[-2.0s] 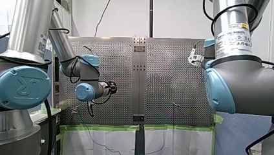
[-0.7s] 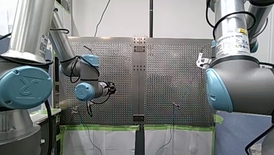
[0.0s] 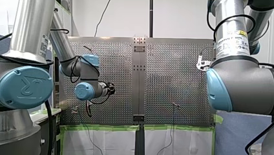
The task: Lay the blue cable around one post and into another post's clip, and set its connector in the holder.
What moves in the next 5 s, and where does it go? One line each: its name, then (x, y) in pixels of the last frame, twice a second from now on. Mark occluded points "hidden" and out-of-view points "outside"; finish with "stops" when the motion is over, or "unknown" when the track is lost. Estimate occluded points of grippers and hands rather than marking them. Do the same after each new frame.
robot's right gripper: (205, 68) (203, 68) (205, 68) (204, 62) (206, 65) (206, 65) (204, 65) stops

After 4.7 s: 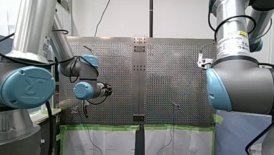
robot's left gripper: (110, 90) (110, 90) (109, 90) (109, 91) (109, 91) (109, 91) (110, 91) (110, 91) (110, 92) (120, 92) (128, 98)
robot's right gripper: (203, 65) (203, 65) (206, 65) (210, 66) (216, 68) (218, 74) (213, 80) (207, 80) (206, 78) (203, 84) (208, 90)

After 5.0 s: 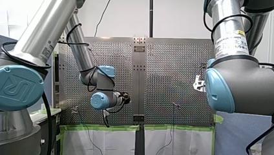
robot's left gripper: (128, 98) (140, 105) (151, 117) (158, 128) (158, 133) (155, 141) (154, 146) (160, 151) outside outside outside
robot's right gripper: (208, 90) (210, 93) (209, 92) (207, 92) (207, 92) (205, 97) (205, 100) (204, 100) (203, 99) (202, 99) (201, 100)

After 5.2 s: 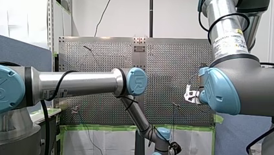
robot's left gripper: (179, 146) (182, 135) (176, 123) (170, 125) (172, 125) (171, 134) (171, 128) (170, 122) (168, 123) (167, 121) (166, 120)

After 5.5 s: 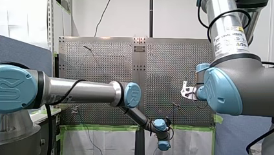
blue cable: (131, 139) (131, 138) (131, 136) (131, 133) (130, 130) (130, 127) (130, 124) (129, 121) (129, 117) (128, 114) (127, 111)
robot's left gripper: (167, 118) (168, 114) (167, 110) (167, 99) (163, 96) (157, 89) (151, 81) (148, 80) (143, 83) (133, 76) (127, 71)

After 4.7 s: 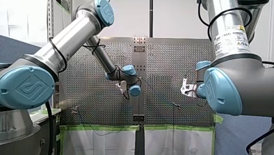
blue cable: (128, 113) (126, 110) (124, 107) (121, 106) (119, 104) (118, 101) (117, 99) (116, 95) (116, 93) stops
robot's left gripper: (130, 74) (125, 69) (119, 66) (113, 69) (109, 66) (106, 59) (107, 59) (103, 55) (100, 52) (95, 54) (96, 49)
robot's right gripper: (196, 93) (193, 93) (185, 93) (176, 97) (171, 106) (166, 114) stops

